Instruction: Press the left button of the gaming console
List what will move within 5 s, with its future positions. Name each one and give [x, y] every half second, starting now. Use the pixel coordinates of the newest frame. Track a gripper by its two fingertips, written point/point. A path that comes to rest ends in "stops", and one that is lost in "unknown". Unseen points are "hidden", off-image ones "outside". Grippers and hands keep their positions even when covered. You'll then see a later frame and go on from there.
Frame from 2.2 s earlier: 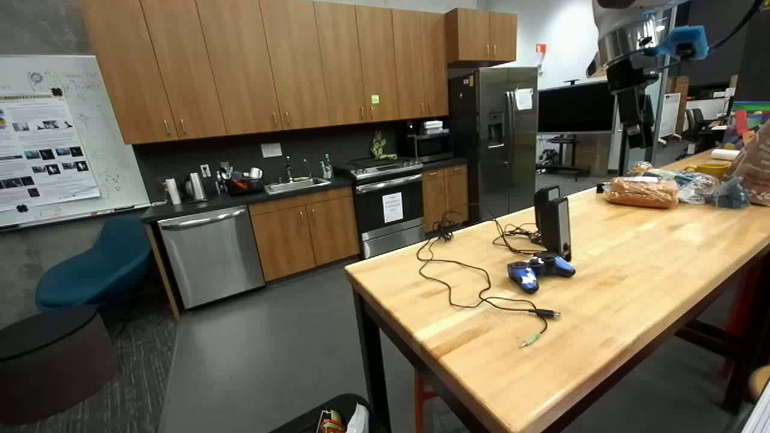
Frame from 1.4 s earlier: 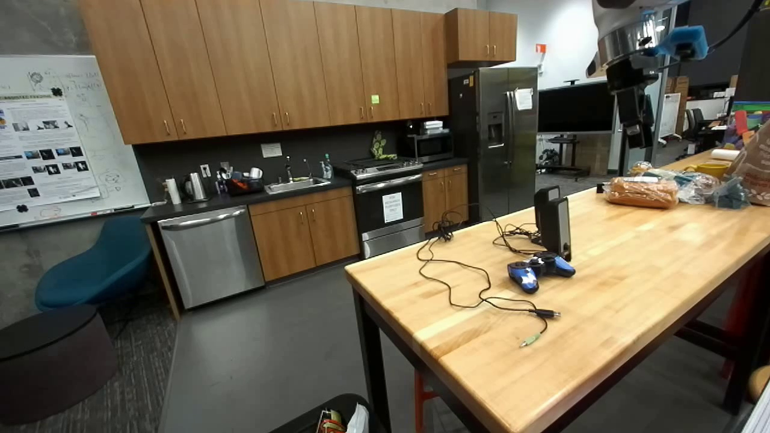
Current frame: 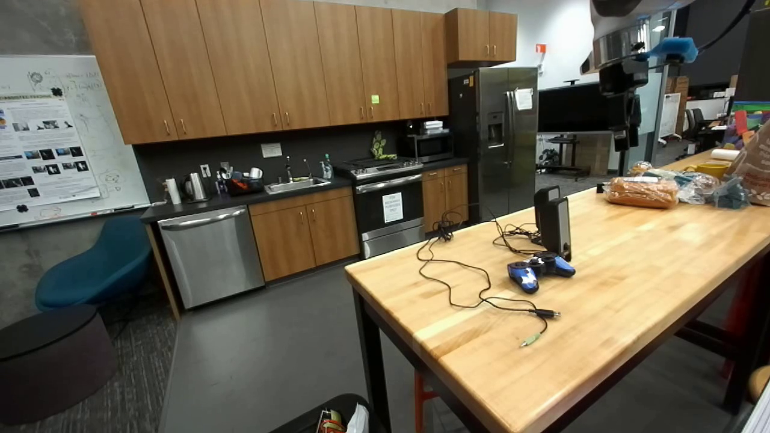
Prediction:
gripper: [632, 148]/[623, 152] [623, 148]/[615, 153] [618, 149]/[616, 154] [617, 150]/[617, 154] [617, 150]/[617, 155] [616, 150]/[618, 155] [623, 149]/[611, 155] stops

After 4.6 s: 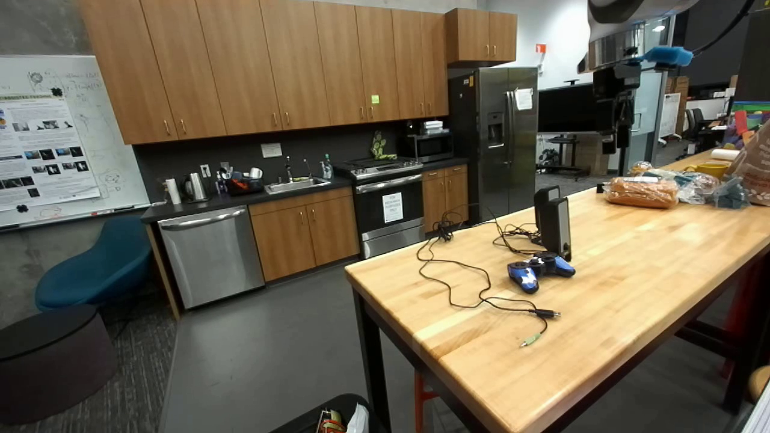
gripper: [623, 149]/[610, 155] [620, 158]/[608, 162] [629, 183]/[623, 187] [611, 210]/[616, 220] [575, 217]/[579, 233] [573, 217]/[577, 234] [566, 225]/[568, 244] [541, 242]/[538, 260] [534, 247]/[533, 253] [523, 259]/[523, 259] [516, 255]/[516, 255]

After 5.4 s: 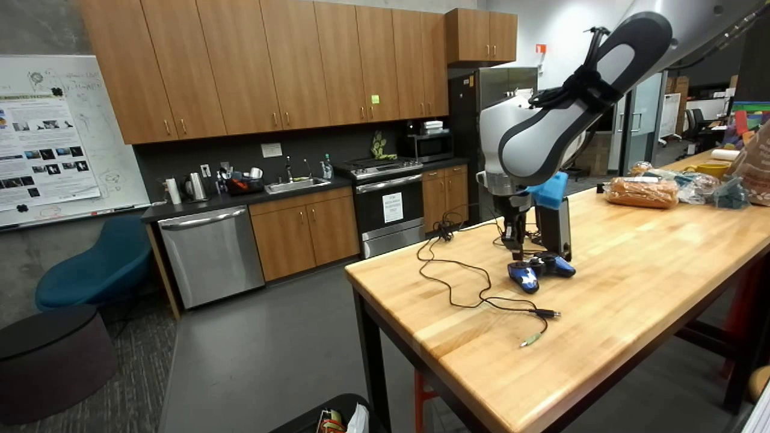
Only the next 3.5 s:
gripper: [519, 260]/[519, 260] [521, 265]/[521, 265] [521, 265]/[521, 265] [523, 265]/[523, 265] [515, 256]/[515, 256] [521, 242]/[521, 242] [539, 232]/[539, 232] [553, 216]/[552, 221]

